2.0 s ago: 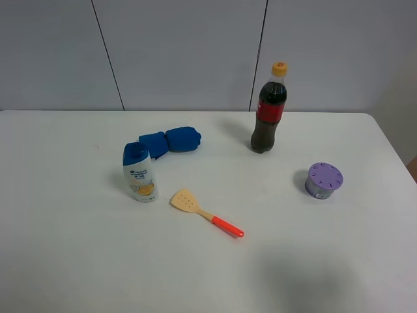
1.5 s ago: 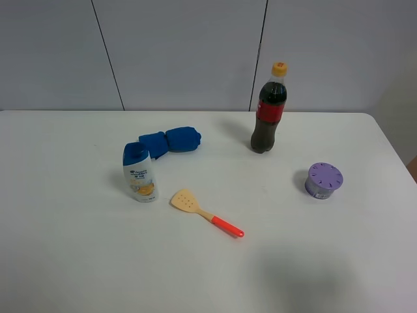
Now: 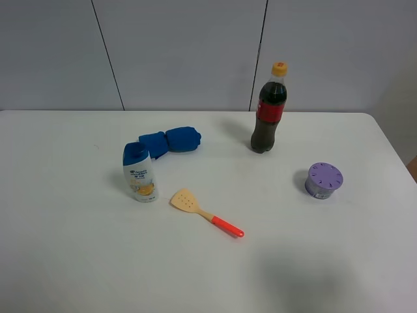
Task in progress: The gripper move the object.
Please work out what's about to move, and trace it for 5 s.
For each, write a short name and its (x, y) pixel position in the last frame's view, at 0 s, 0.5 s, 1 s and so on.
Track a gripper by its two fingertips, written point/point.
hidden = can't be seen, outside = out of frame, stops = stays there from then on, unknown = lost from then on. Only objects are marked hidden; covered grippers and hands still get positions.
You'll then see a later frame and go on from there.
rolled blue towel: (169, 142) (169, 142) (169, 142) (169, 142) (169, 142) (169, 142) (169, 142) (169, 141) (175, 124) (187, 96) (205, 77)
black robot gripper: outside (66, 92)/(65, 89) (132, 99)/(130, 95) (146, 119)/(143, 113) (172, 131)/(167, 125) (177, 146)/(172, 133) (179, 155)/(173, 139) (176, 150)/(172, 140) (183, 128)/(178, 122) (198, 93)/(190, 88) (219, 68)/(207, 66)

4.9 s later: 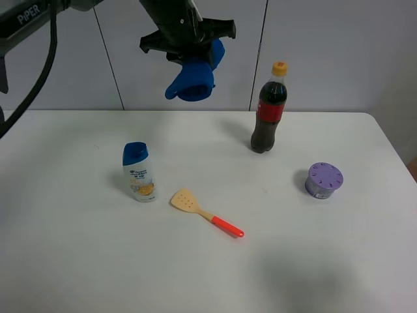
rolled blue towel: (197, 72) (247, 104) (266, 133) (262, 160) (257, 188) (258, 192) (259, 195) stops
black robot gripper: (211, 63)/(199, 61) (261, 92)/(249, 91) (280, 121)/(268, 121) (275, 151)/(264, 150) (269, 180)/(259, 179) (274, 144)/(265, 142) (280, 108)/(270, 105) (160, 22)/(152, 18) outside outside outside

